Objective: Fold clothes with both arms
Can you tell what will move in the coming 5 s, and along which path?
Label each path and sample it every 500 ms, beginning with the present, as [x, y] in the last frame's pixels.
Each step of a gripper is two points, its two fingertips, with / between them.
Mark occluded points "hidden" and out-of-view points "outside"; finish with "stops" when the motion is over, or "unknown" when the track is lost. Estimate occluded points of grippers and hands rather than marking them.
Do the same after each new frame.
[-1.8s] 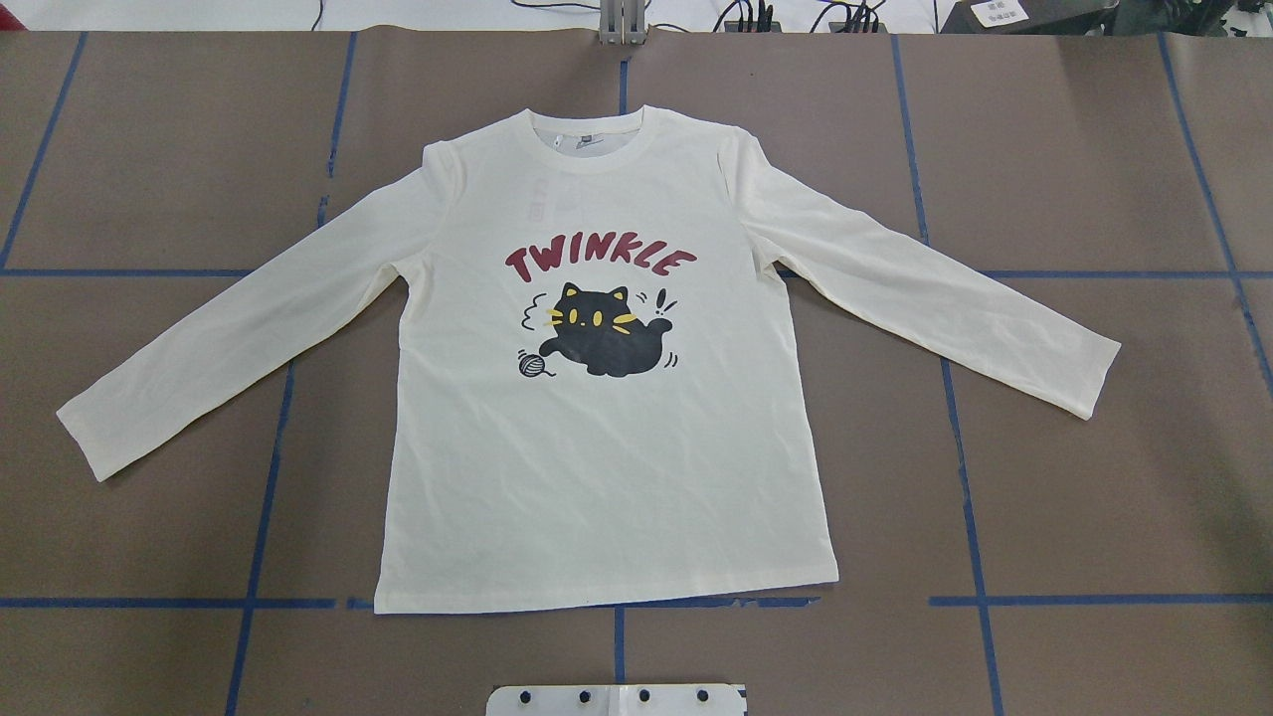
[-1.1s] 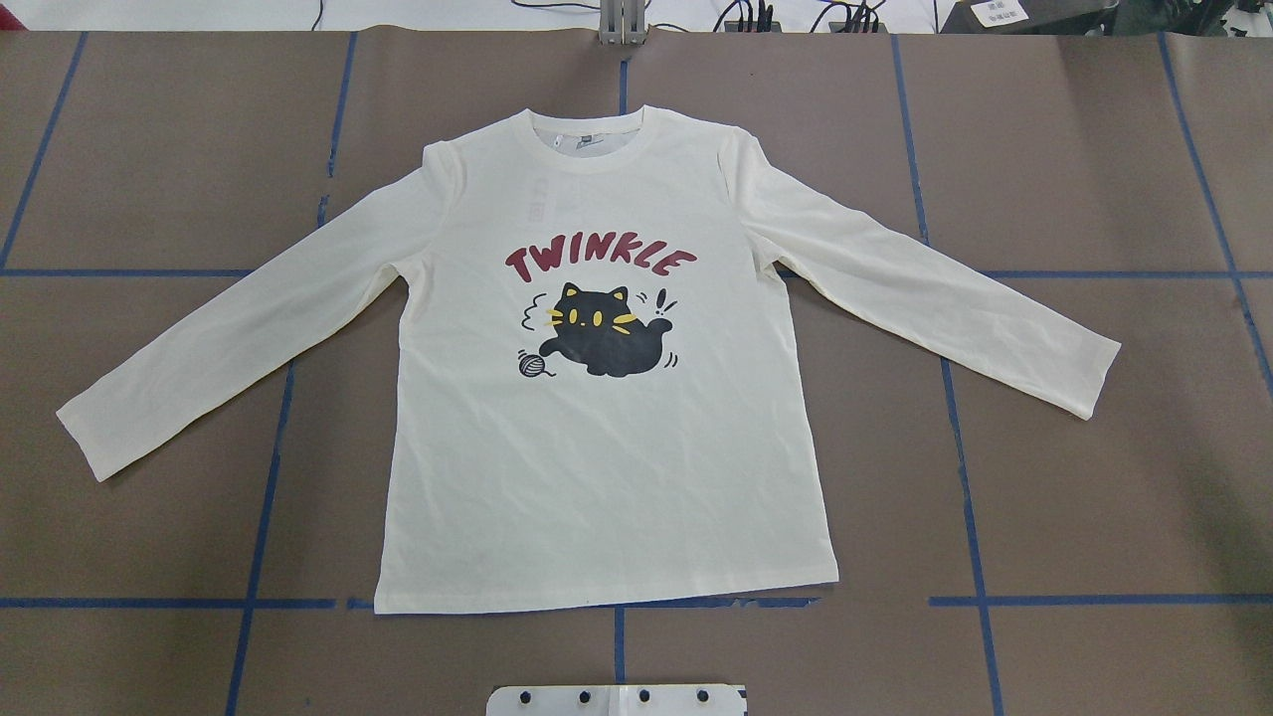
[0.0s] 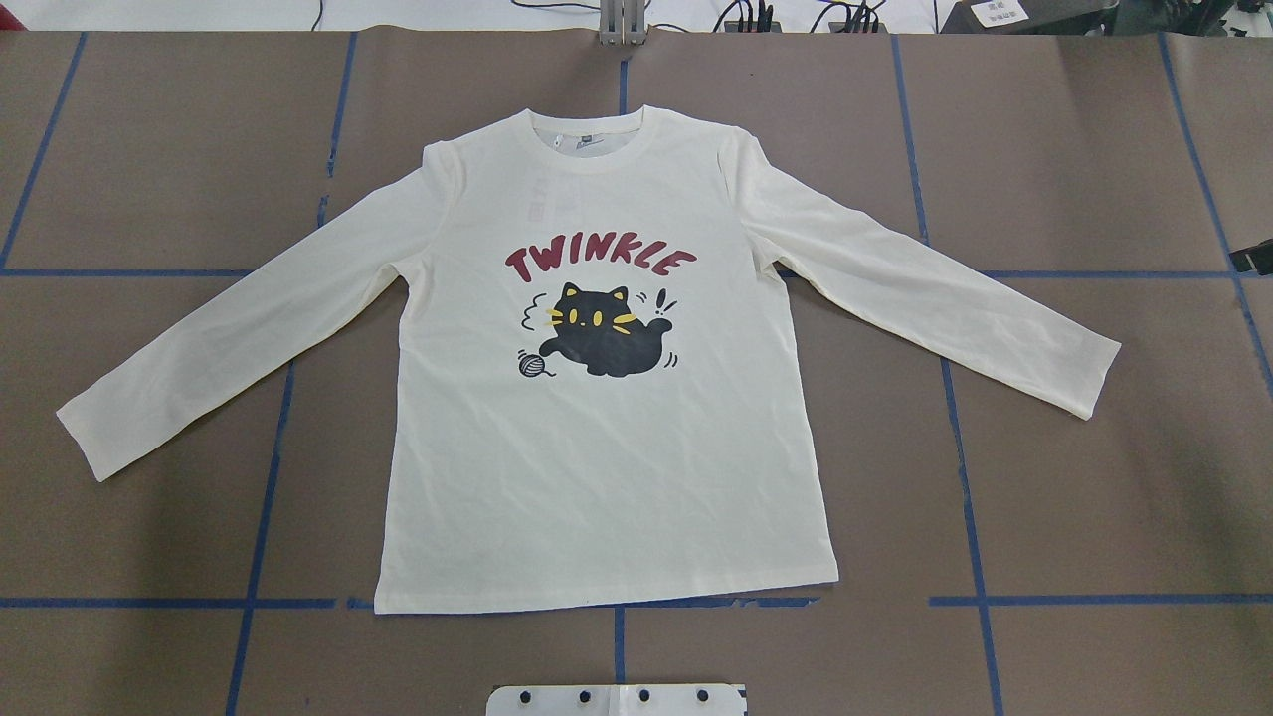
white long-sleeve cat shirt: [597, 356] [597, 356] [597, 356] [597, 356] [597, 356] [597, 356] [597, 356] [597, 356] [597, 356] [586, 358] [569, 361]
robot's right gripper: [1235, 261]/outside [1102, 272]/[1170, 265] [1063, 310]/[1120, 302] [1082, 323]/[1131, 318] [1092, 330]/[1138, 326] [1089, 335]/[1128, 331] [1085, 341]/[1119, 337] [1090, 342]/[1107, 340] [1081, 326]/[1082, 326] [1027, 268]/[1028, 268] [838, 193]/[839, 193]

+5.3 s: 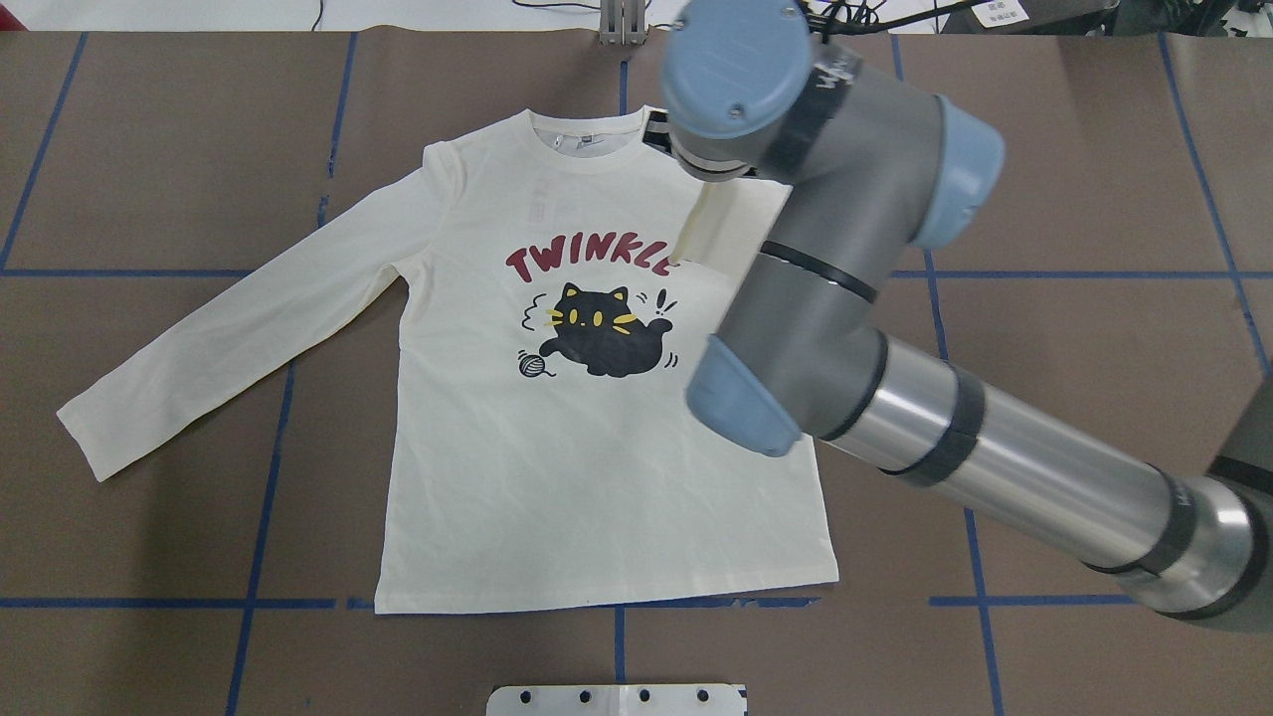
robot's left gripper: outside outside outside outside outside outside outside/[9, 301] [2, 348]/[53, 396] [52, 395]/[96, 443] [69, 421]/[110, 471] [75, 430]/[112, 478]
robot's right gripper: [713, 165]/[715, 165] [481, 148]/[483, 149] [431, 203]/[435, 204] [398, 180]/[449, 199] [468, 114]/[548, 140] [678, 97]/[764, 99] [917, 138]/[998, 119] [1065, 194]/[1140, 177] [1101, 211]/[1177, 196] stops

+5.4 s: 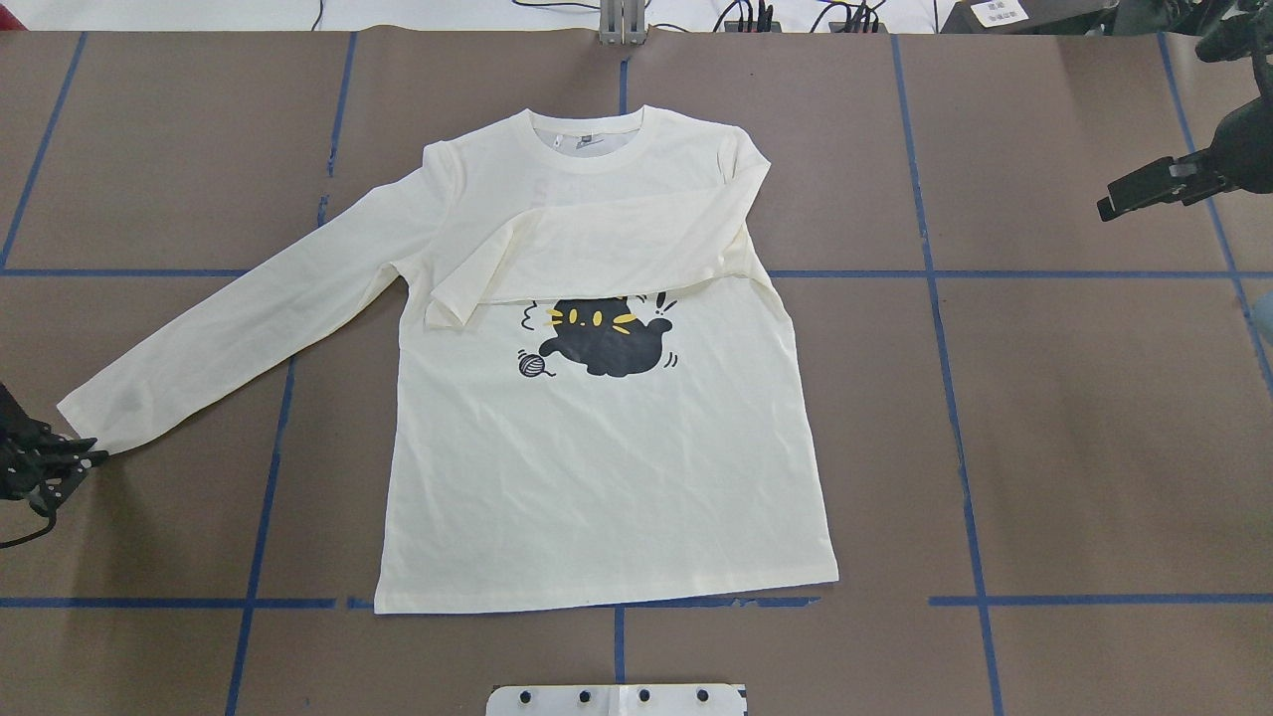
white long-sleeve cat shirt: [559, 364] [568, 363] [576, 362] [586, 365] [596, 370] stops
robot's left gripper: [91, 442]/[109, 465] [113, 443]/[114, 444] [180, 356]/[181, 357] [346, 219]/[348, 220] [543, 105]/[545, 105] [713, 192]/[714, 192] [735, 275]/[754, 284] [679, 241]/[742, 267] [568, 232]/[636, 263] [470, 234]/[537, 272] [406, 204]/[467, 246]
robot's right gripper: [1103, 212]/[1178, 197] [1103, 212]/[1179, 197] [1160, 235]/[1235, 217] [1225, 281]/outside [1228, 280]/outside [1227, 277]/outside [1226, 275]/outside [1213, 260]/outside [1143, 238]/[1217, 223] [925, 225]/[1002, 215] [760, 221]/[833, 205]

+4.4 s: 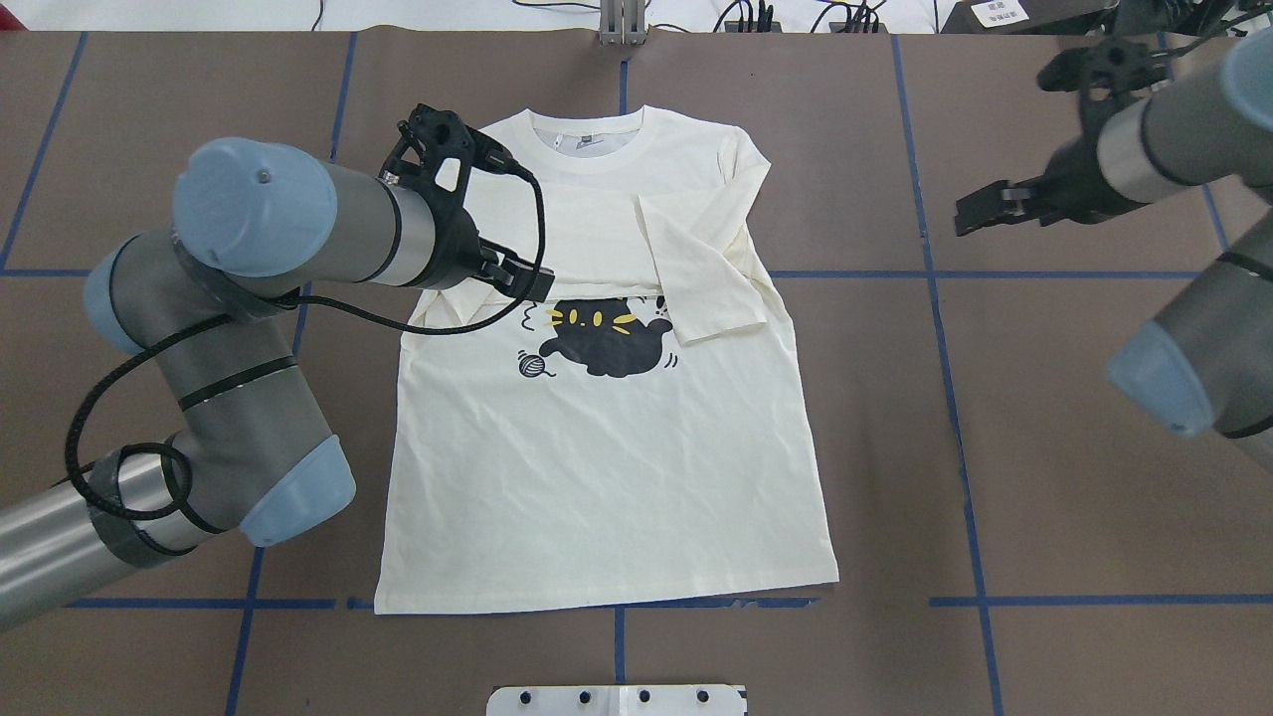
robot's left gripper: [481, 238]/[548, 276] [409, 206]/[471, 248] [343, 186]/[405, 225] [253, 164]/[317, 202] stops
robot's right gripper: [962, 226]/[1039, 216] [777, 221]/[851, 206] [676, 231]/[743, 215] [665, 272]/[723, 251] [659, 316]/[704, 295] [672, 329]/[699, 315] [671, 339]/[697, 326] [679, 338]/[695, 330] [689, 335]/[691, 334] [686, 324]/[687, 323] [710, 272]/[710, 272]

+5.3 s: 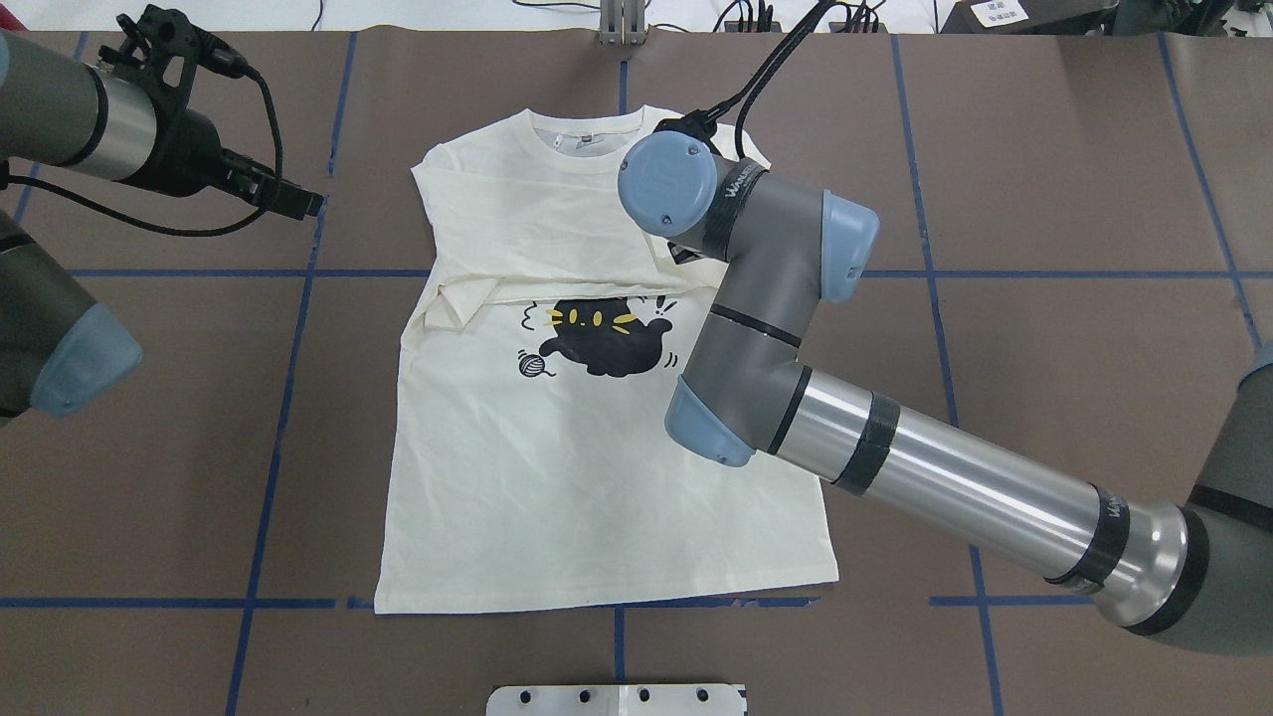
robot's left gripper: [253, 170]/[318, 205] [254, 170]/[319, 205] [255, 170]/[320, 204] [277, 193]/[343, 223] [308, 301]/[378, 319] [331, 452]/[398, 450] [352, 573]/[406, 566] [368, 591]/[411, 586] [384, 593]/[425, 589] [394, 591]/[424, 587] [402, 586]/[405, 586]
robot's right gripper: [735, 241]/[735, 241] [763, 218]/[763, 218] [732, 215]/[765, 204] [702, 223]/[777, 218] [706, 344]/[782, 357] [737, 461]/[811, 487] [756, 491]/[830, 519] stops

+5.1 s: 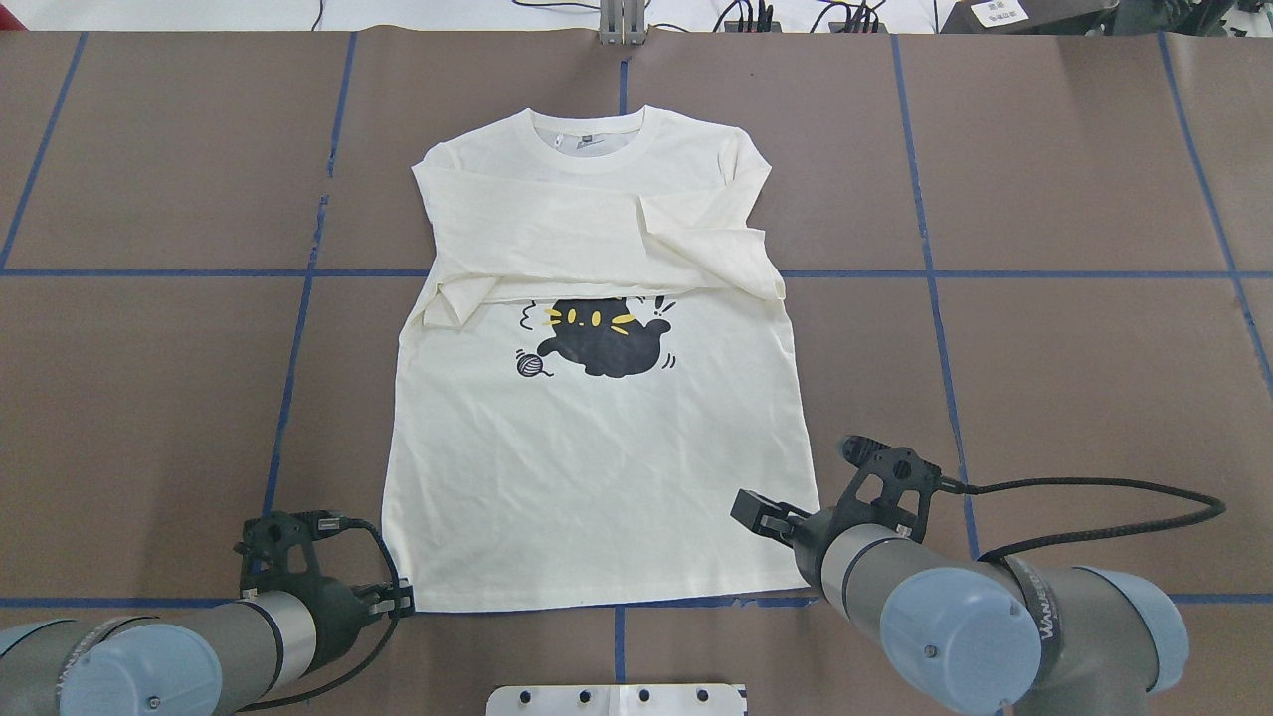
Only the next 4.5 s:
white long-sleeve cat shirt: [603, 376] [603, 376] [603, 376] [603, 376] [603, 376] [603, 376] [603, 377] [604, 379] [605, 407] [607, 501]
robot's left gripper: [404, 586]/[407, 585] [411, 588]/[414, 587] [414, 589]/[417, 588] [415, 588]/[418, 588] [416, 587]/[419, 587] [416, 587]/[419, 587] [417, 588]/[420, 588] [419, 589]/[422, 589] [422, 601]/[425, 601] [349, 608]/[353, 608]
robot's right gripper: [751, 502]/[824, 530] [778, 551]/[839, 576] [808, 567]/[864, 589] [810, 576]/[856, 593] [812, 578]/[847, 590] [808, 576]/[841, 588] [816, 566]/[831, 571] [822, 564]/[824, 565] [837, 566]/[839, 567] [908, 594]/[911, 595]

